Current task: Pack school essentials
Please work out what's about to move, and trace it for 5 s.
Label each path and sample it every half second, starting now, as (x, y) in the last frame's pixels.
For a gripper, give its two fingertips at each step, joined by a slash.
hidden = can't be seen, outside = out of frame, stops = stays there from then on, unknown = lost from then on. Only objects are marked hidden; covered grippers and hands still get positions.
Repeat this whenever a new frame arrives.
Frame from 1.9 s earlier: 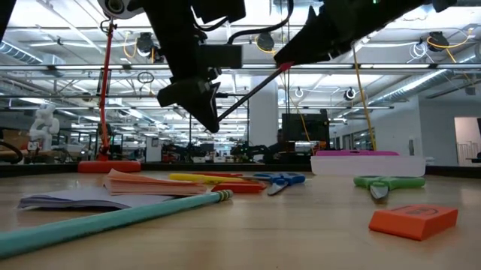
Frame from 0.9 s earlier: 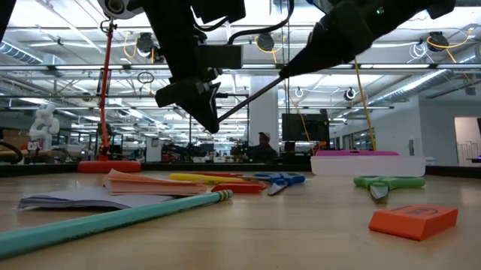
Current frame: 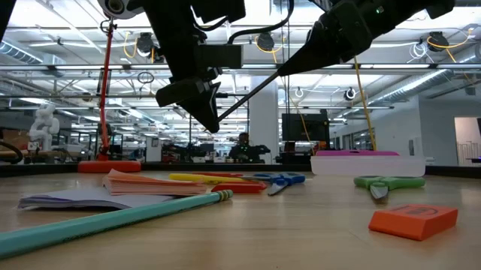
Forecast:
dark pen with pink end: (252, 94) (251, 94) (254, 96) (288, 93) (333, 91) (343, 111) (352, 131) (356, 140) hidden hidden hidden
robot's left gripper: (216, 130)/(216, 131) (216, 130)/(215, 131) (217, 124)/(217, 131) (216, 99)/(215, 106) (221, 88)/(223, 93) (226, 81)/(229, 83) (224, 77)/(228, 76) (222, 73)/(226, 71) (222, 72)/(226, 70) (234, 63)/(239, 59) (236, 61)/(240, 58)
robot's right gripper: (281, 73)/(281, 73) (280, 75)/(280, 75) (282, 77)/(282, 77) (317, 68)/(317, 68) (364, 67)/(364, 68) (374, 92)/(375, 92) (370, 109)/(371, 109) (371, 117)/(372, 117) (372, 119)/(376, 119) (354, 137)/(358, 138) (349, 163)/(349, 163)

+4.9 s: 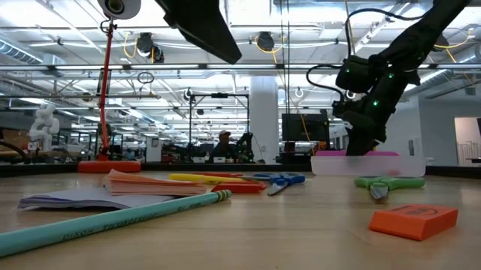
teal pencil: (105, 222) (105, 222) (105, 222) (105, 222) (105, 222) (105, 222) (105, 222) (110, 215) (124, 215) (154, 216) (154, 216)
robot's left gripper: (236, 61)/(239, 59) (236, 61)/(240, 58) (236, 61)/(240, 58) (236, 61)/(240, 58) (229, 66)/(236, 55) (174, 96)/(158, 75) (117, 149)/(96, 143) (85, 218)/(14, 250) (82, 224)/(54, 241) (59, 235)/(50, 241) (78, 227)/(54, 244)
robot's right gripper: (348, 161)/(349, 161) (357, 170)/(357, 170) (360, 170)/(360, 170) (355, 154)/(355, 154) (339, 111)/(339, 111) (344, 93)/(343, 93) stops

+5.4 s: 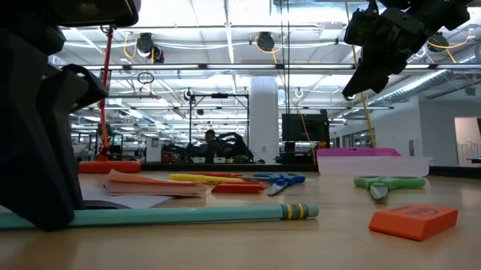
teal pencil: (156, 216) (153, 217) (148, 219) (147, 219) (147, 219) (149, 219) (152, 220) (153, 220) (153, 220) (162, 160) (221, 81)
robot's left gripper: (61, 237)/(56, 240) (78, 170)/(77, 170) (85, 154)/(60, 152) (89, 215)/(57, 233) (86, 238)/(72, 250) (87, 240)/(74, 251) (85, 243)/(80, 248) (91, 231)/(86, 236) (101, 227)/(97, 231) (158, 154)/(156, 155) (218, 75)/(218, 74)
robot's right gripper: (345, 92)/(345, 92) (345, 91)/(345, 91) (345, 91)/(345, 91) (345, 91)/(345, 91) (345, 91)/(345, 91) (345, 91)/(345, 91) (345, 92)/(345, 92) (345, 91)/(345, 91) (345, 91)/(345, 91) (345, 91)/(345, 91) (336, 83)/(336, 83)

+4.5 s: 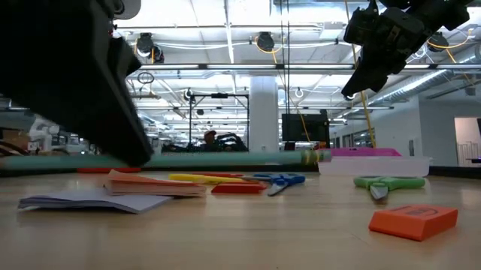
teal pencil: (162, 160) (221, 81) (244, 29) (247, 12) (253, 19) (251, 19) (251, 19) (251, 21) (261, 35) (302, 75) (335, 99)
robot's left gripper: (158, 154)/(156, 155) (218, 75)/(218, 74) (239, 25)/(240, 24) (242, 13)/(242, 12) (243, 22)/(244, 21) (242, 23)/(243, 22) (242, 23)/(243, 22) (242, 24)/(242, 22) (240, 17)/(246, 8) (221, 26)/(226, 19) (223, 25)/(228, 19)
robot's right gripper: (345, 91)/(345, 91) (336, 83)/(336, 83) (334, 49)/(332, 56) (335, 14)/(327, 25) (320, 20)/(313, 30) (309, 17)/(303, 27) (307, 4)/(302, 13) (304, 7)/(303, 8) (305, 22)/(305, 23) (343, 54)/(343, 55) (378, 83)/(379, 83)

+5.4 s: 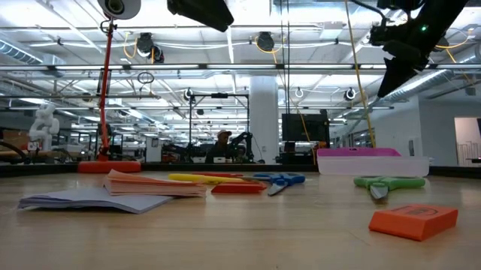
yellow pen: (210, 179) (210, 179) (210, 179) (210, 179) (210, 179) (210, 179) (210, 179) (210, 179) (209, 179) (204, 179) (190, 155)
robot's left gripper: (228, 29)/(233, 23) (234, 25)/(239, 20) (235, 31)/(240, 26) (235, 31)/(240, 25) (235, 38)/(240, 31) (214, 112)/(209, 114) (204, 155)/(196, 160) (206, 174)/(201, 179) (203, 184)/(197, 189) (195, 190)/(194, 191) (169, 157)/(167, 158)
robot's right gripper: (381, 94)/(382, 94) (370, 106)/(370, 106) (373, 119)/(375, 119) (367, 113)/(369, 114) (356, 81)/(355, 85) (359, 66)/(355, 71) stops

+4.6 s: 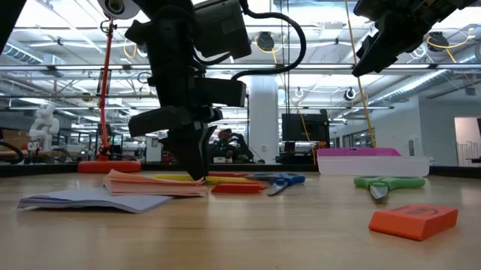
yellow pen: (202, 179) (187, 148) (196, 116) (228, 94) (236, 92) (242, 93) (246, 90) (253, 89) (276, 92) (313, 90) (337, 98)
robot's left gripper: (193, 186)/(191, 188) (168, 148)/(165, 149) (201, 112)/(200, 113) (234, 93)/(235, 93) (238, 94)/(238, 94) (246, 92)/(247, 92) (250, 89)/(250, 89) (252, 88)/(252, 87) (247, 89)/(252, 88) (247, 88)/(254, 86) (247, 84)/(255, 79)
robot's right gripper: (360, 67)/(356, 72) (359, 66)/(354, 71) (329, 54)/(325, 59) (288, 67)/(287, 70) (281, 69)/(280, 73) (282, 71)/(281, 75) (283, 72)/(282, 74) (282, 73)/(282, 73) (298, 79)/(298, 80) (344, 70)/(344, 71) (361, 84)/(362, 84)

